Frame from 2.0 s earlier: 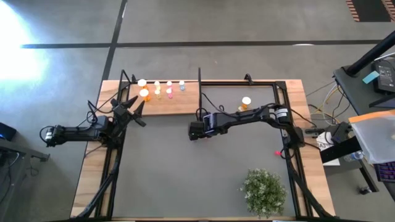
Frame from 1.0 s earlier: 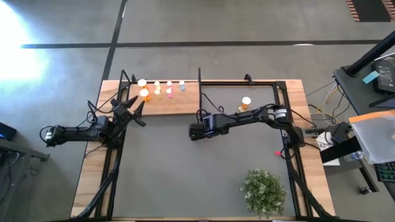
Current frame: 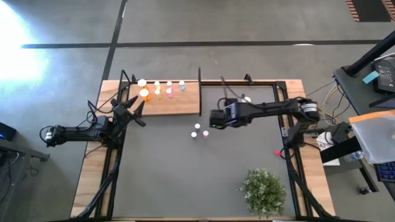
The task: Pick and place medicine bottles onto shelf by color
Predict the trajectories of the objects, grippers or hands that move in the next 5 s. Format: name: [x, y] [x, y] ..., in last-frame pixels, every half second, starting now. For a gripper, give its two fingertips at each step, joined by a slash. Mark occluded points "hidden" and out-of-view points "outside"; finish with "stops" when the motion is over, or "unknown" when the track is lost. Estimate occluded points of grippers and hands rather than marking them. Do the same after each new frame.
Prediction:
large orange medicine bottle: [246, 104] [246, 104] [246, 104] [246, 104] [244, 103] [236, 106] [227, 112] hidden hidden [208, 123] [207, 125]
robot's right gripper: [222, 113]/[232, 113] [240, 101]/[250, 105] [238, 97]/[250, 101] [236, 97]/[248, 101] [239, 98]/[245, 101] [231, 97]/[237, 99] [218, 114]/[225, 115] [210, 117]/[217, 117] [203, 119]/[210, 119] [201, 121]/[207, 120] [200, 123]/[206, 122]

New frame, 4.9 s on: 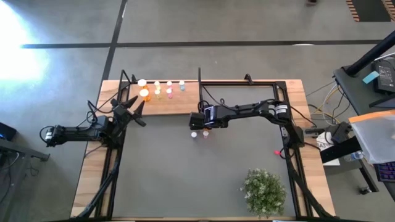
robot's right gripper: [200, 123]/[207, 122] [200, 123]/[207, 122] [199, 123]/[208, 121] [207, 116]/[219, 114] [226, 113]/[238, 111] [235, 108]/[245, 105] [233, 111]/[241, 107] [235, 110]/[238, 109] [227, 119]/[230, 119] [215, 136]/[218, 137] [205, 151]/[206, 153]

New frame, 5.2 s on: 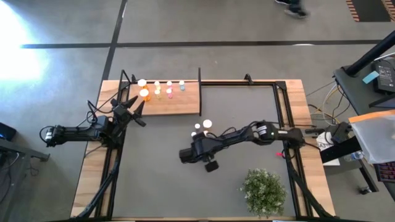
robot's right gripper: [203, 153]/[204, 155] [194, 151]/[194, 154] [193, 148]/[193, 151] [192, 145]/[194, 152] [195, 145]/[201, 156] [198, 145]/[209, 147] [195, 153]/[199, 142] [194, 149]/[193, 138] [192, 152]/[191, 141] [191, 152]/[189, 142] [189, 151]/[188, 145]

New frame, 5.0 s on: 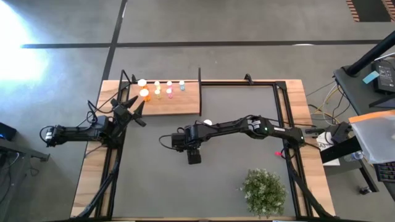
yellow medicine bottle: hidden hidden hidden hidden [175, 112] [178, 107] [181, 104] stops
robot's right gripper: [189, 151]/[188, 145] [187, 149]/[187, 146] [174, 142]/[174, 139] [163, 132]/[165, 129] [170, 115]/[173, 114] [177, 103]/[180, 103] [181, 98]/[184, 98] stops

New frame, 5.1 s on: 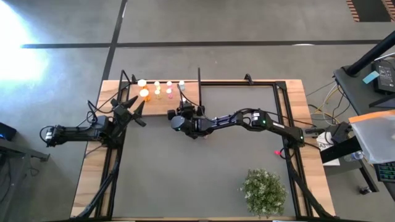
yellow medicine bottle: [184, 102] [184, 102] [184, 102] [182, 103] [181, 105] [179, 106] [176, 107] stops
robot's right gripper: [182, 99]/[186, 98] [182, 99]/[186, 98] [182, 98]/[186, 98] [180, 99]/[183, 98] [179, 101]/[183, 101] [179, 103]/[182, 103] [175, 104]/[178, 103] [174, 102]/[178, 101] stops

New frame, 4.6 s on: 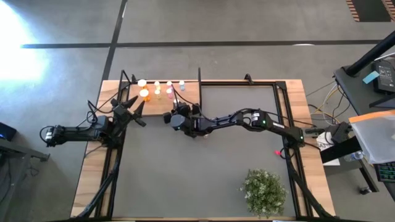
robot's right gripper: [175, 100]/[179, 99] [174, 101]/[178, 100] [174, 101]/[178, 100] [174, 102]/[178, 100] [174, 102]/[178, 101] [172, 103]/[175, 102] [175, 110]/[177, 110] [178, 109]/[178, 108] [178, 115]/[178, 115] [193, 117]/[193, 117] [205, 116]/[205, 116]

